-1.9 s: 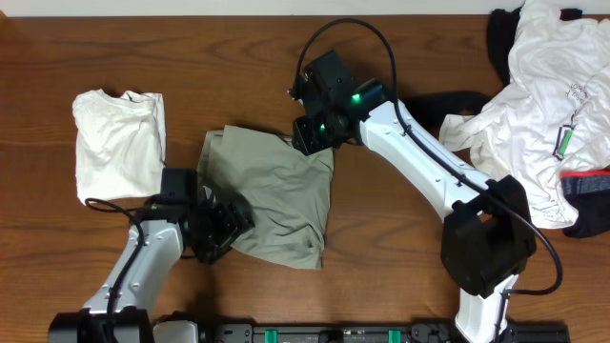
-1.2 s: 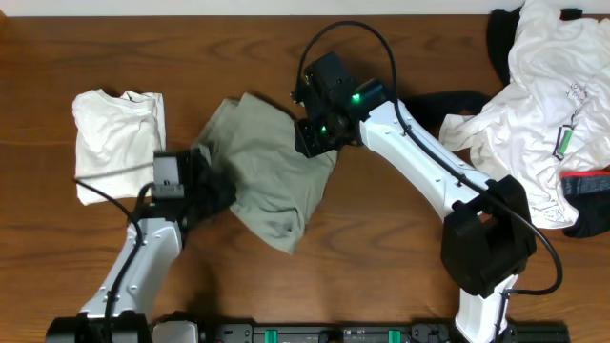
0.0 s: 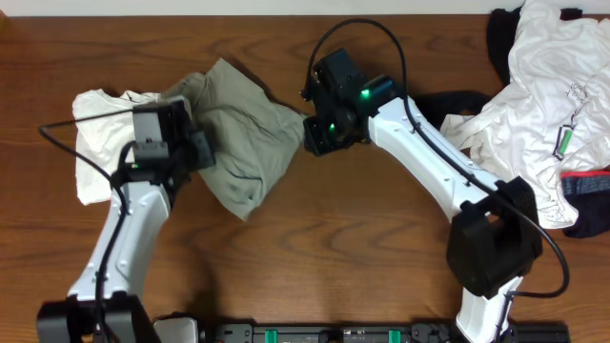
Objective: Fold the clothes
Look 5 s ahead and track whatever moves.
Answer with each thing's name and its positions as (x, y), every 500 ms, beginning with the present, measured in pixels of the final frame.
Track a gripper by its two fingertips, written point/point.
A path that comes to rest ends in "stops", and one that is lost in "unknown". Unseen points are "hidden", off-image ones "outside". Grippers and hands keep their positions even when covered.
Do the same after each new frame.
folded olive-green garment: (234, 135) (183, 118) (132, 112) (116, 127) (110, 133) stops
robot's left gripper: (198, 140)/(199, 140) (142, 117)/(142, 116) (85, 123)/(87, 122) (45, 149)/(62, 139) (41, 157)/(57, 141) (116, 163)/(124, 154) (117, 199)/(126, 189) (115, 193)/(124, 182) (148, 136)/(194, 125) (156, 149)/(205, 142) (141, 190)/(201, 194)
robot's right gripper: (307, 146)/(319, 142) (313, 148)/(325, 145) (322, 144)/(335, 141) (328, 140)/(340, 138) (329, 141)/(342, 138) (339, 137)/(352, 135) (342, 142)/(355, 141) (349, 134)/(362, 133) (395, 88)/(424, 89) (452, 91)/(481, 94) (460, 177)/(517, 181)

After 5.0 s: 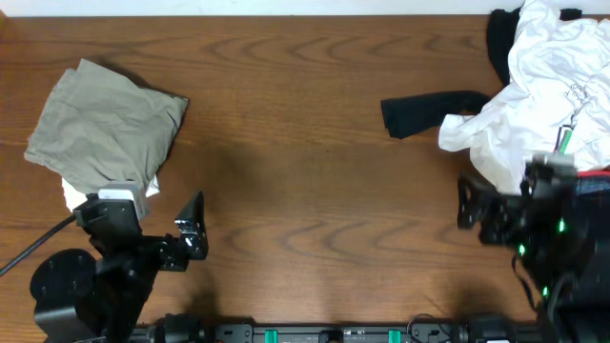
robot's left gripper: (141, 190)/(201, 194) (141, 191)/(201, 194) (141, 191)/(201, 194) (141, 191)/(201, 194) (141, 191)/(201, 194) (141, 191)/(201, 194) (141, 191)/(201, 194) (149, 201)/(208, 205) (173, 195)/(224, 201) (170, 187)/(221, 191) (171, 193)/(221, 195)
robot's right gripper: (460, 177)/(517, 181) (454, 241)/(509, 250) (459, 245)/(514, 253) (460, 221)/(515, 223) (448, 187)/(506, 181) (436, 195)/(490, 186) stops

